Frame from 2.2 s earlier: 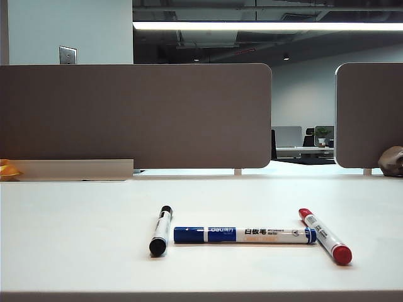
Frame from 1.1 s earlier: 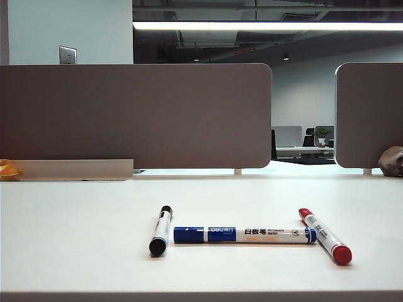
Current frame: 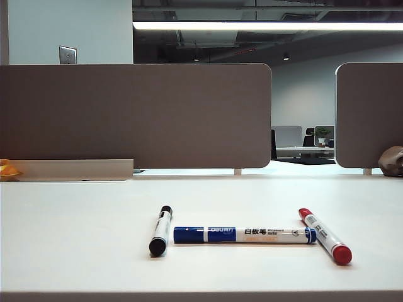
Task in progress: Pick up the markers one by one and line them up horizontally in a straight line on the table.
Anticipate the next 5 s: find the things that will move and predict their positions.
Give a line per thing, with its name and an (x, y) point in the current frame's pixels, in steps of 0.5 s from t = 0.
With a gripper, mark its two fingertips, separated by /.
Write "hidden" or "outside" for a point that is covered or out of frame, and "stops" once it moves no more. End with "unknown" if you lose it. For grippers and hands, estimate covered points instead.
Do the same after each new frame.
red-capped marker: (325, 236) (325, 236) (325, 236) (325, 236) (325, 236) (325, 236) (325, 236) (325, 236) (325, 236) (337, 235) (373, 236)
robot's left gripper: outside outside outside (20, 82)/(22, 80) (75, 133)/(81, 129) (106, 145)/(113, 140) (144, 177)/(157, 171) (143, 194)/(162, 186) (143, 207)/(163, 199) (144, 204)/(164, 197) (141, 217)/(162, 210)
robot's right gripper: outside outside outside outside (333, 130)/(340, 132) (310, 158)/(322, 160) (311, 178)/(326, 180) (313, 188)/(329, 190) (302, 209)/(322, 212) (303, 227)/(320, 230) (353, 237)/(359, 236)

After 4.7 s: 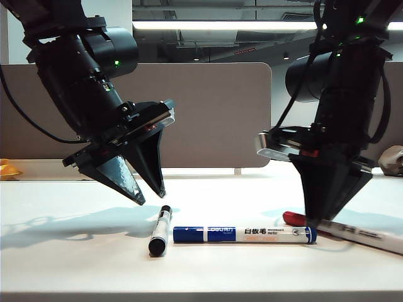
black-capped marker: (161, 230) (161, 230) (161, 230) (161, 230) (161, 230) (161, 230) (161, 230) (153, 230) (146, 230) (151, 230) (152, 230)
blue-capped marker: (245, 235) (245, 235) (245, 235) (245, 235) (245, 235) (245, 235) (245, 235) (233, 235) (229, 235) stops
red-capped marker: (351, 233) (388, 237) (402, 239) (402, 240) (402, 239) (398, 237) (393, 237) (377, 238) (372, 237) stops
robot's left gripper: (144, 205)/(164, 197) (139, 220)/(159, 213) (129, 223)/(148, 220) (130, 219)/(145, 217) (147, 192)/(152, 191) (154, 173)/(155, 173) (154, 172)/(155, 172) (155, 171)/(156, 171) (149, 173)/(154, 173) (134, 179)/(144, 178) (135, 181)/(144, 179)
robot's right gripper: (312, 230)/(319, 231) (376, 240)/(381, 238) outside outside (402, 247)/(398, 245) (369, 246)/(364, 244) (366, 246)/(361, 243) (343, 246)/(338, 243) (339, 250)/(325, 241) (334, 248)/(315, 234) (290, 186)/(282, 180)

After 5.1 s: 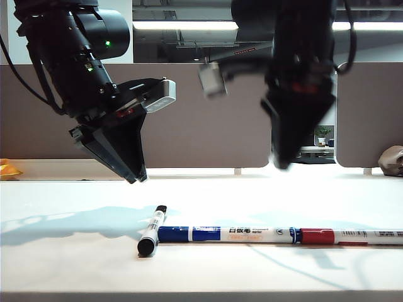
black-capped marker: (152, 230) (152, 230) (153, 230) (140, 231) (125, 230) (55, 230) (45, 231) (53, 234) (55, 235) (76, 235) (83, 235)
robot's left gripper: (135, 182)/(145, 180) (149, 185)/(164, 178) (151, 225)/(169, 218) (141, 228)/(158, 224) (139, 236)/(150, 234) (77, 235)/(83, 240) (73, 232)/(76, 236) (77, 236)/(78, 240) (78, 238)/(73, 243) (104, 238)/(97, 243) (115, 238)/(107, 243)
robot's right gripper: (281, 170)/(278, 166) (277, 24)/(278, 24) (287, 3)/(287, 3) (285, 3)/(286, 3) (283, 2)/(284, 2) (283, 1)/(283, 1) (280, 0)/(280, 0) outside outside stops

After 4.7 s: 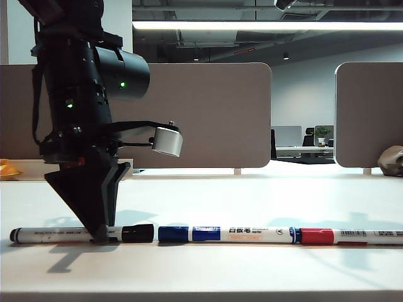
robot's left gripper: (110, 239)/(102, 243) (117, 237)/(103, 245) (103, 197)/(90, 202) (95, 14)/(95, 13) outside outside outside (11, 125)/(13, 125) (11, 130)/(14, 129) (11, 131)/(13, 130) (9, 145)/(11, 145)
robot's right gripper: (281, 2)/(282, 2) (281, 1)/(281, 2) (281, 1)/(281, 2) outside outside outside outside (401, 79)/(402, 79) (388, 110)/(389, 110) (387, 104)/(388, 105) (393, 141)/(395, 142)

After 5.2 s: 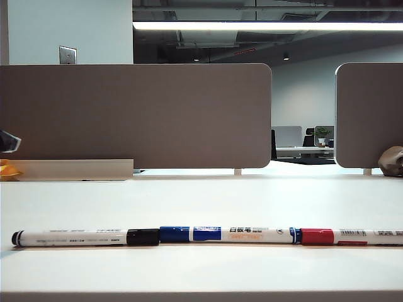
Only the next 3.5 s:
robot's left gripper: (5, 143)/(7, 143) (4, 143)/(6, 143) (1, 127)/(3, 127) outside outside outside outside outside

